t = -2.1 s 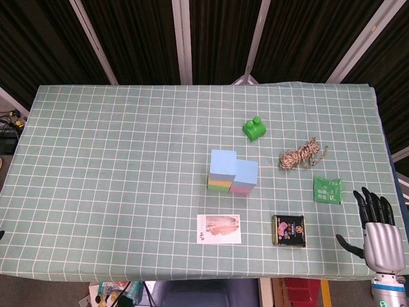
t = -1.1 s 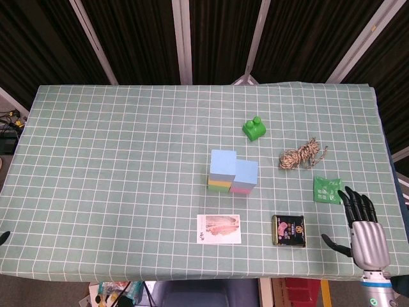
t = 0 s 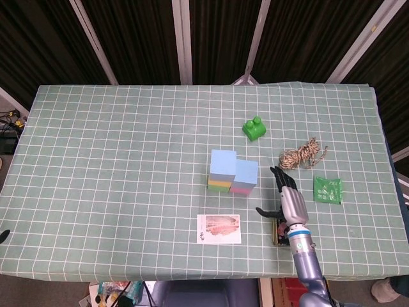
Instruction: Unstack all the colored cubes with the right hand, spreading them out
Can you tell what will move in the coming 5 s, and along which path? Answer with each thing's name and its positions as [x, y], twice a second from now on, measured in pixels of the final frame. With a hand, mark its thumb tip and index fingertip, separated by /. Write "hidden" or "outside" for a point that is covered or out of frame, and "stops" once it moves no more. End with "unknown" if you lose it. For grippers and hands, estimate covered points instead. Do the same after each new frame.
light blue cube: [245, 175] [245, 175] [245, 175] [245, 175] [244, 173] [268, 162] [294, 160] [273, 165] [262, 149] stops
pink cube: [242, 182] [242, 182] [242, 182] [242, 182] [242, 182] [269, 169] [307, 161] [306, 159] [289, 148] [290, 160] [298, 184]
right robot hand: [256, 209]/[271, 168] [249, 199]/[264, 160] [245, 196]/[260, 158] [240, 193]/[253, 157] [239, 192]/[254, 161] [266, 179]/[277, 148] [304, 174]/[311, 142] [306, 172]/[308, 144] [284, 161]/[295, 132] [285, 172]/[298, 143] [297, 196]/[309, 163]

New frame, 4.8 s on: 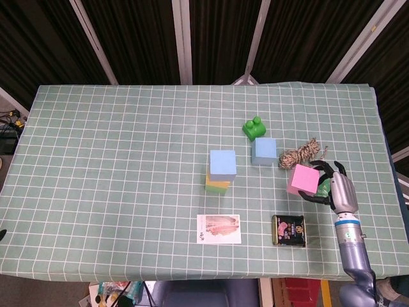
pink cube: [303, 180] [290, 190] stops
light blue cube: [223, 166] [223, 166] [223, 166] [223, 166] [222, 165] [222, 166] [228, 162] [267, 156] [307, 163] [317, 151] [314, 132]
right robot hand: [299, 192]/[311, 162] [294, 203]/[307, 164] [279, 190]/[295, 147] [258, 177]/[275, 133] [231, 179]/[245, 133] [217, 181]/[228, 135] [218, 174]/[232, 128] [255, 167]/[276, 121] [295, 173]/[318, 130] [305, 159]/[328, 121] [302, 141]/[324, 106]

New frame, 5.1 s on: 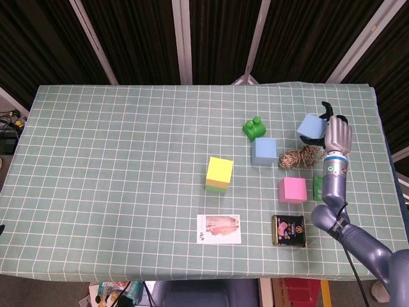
light blue cube: [313, 129] [295, 117] [300, 113] stops
yellow cube: [219, 173] [219, 173] [219, 173] [219, 173] [219, 173] [219, 173] [219, 173] [224, 165] [244, 183] [252, 215] [246, 232]
right robot hand: [301, 137]/[322, 102] [301, 145]/[319, 107] [288, 166]/[300, 122] [273, 205]/[272, 158] [248, 205]/[248, 158] [232, 195]/[237, 149] [218, 186]/[226, 143] [218, 176]/[230, 134] [239, 194]/[251, 151] [249, 227]/[256, 184] [244, 245]/[248, 202]

